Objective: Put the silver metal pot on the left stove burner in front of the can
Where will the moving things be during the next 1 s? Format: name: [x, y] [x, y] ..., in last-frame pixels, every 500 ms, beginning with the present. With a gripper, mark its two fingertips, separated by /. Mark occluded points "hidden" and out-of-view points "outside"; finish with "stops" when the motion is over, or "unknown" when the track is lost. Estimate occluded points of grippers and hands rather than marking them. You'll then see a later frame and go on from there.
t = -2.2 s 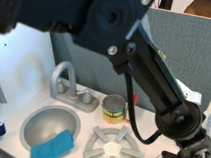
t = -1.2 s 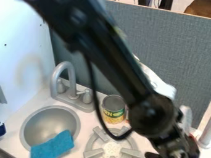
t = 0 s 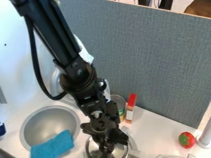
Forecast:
black robot gripper: [103, 154]/[107, 156] [104, 156]/[108, 157] [100, 157]/[108, 157]

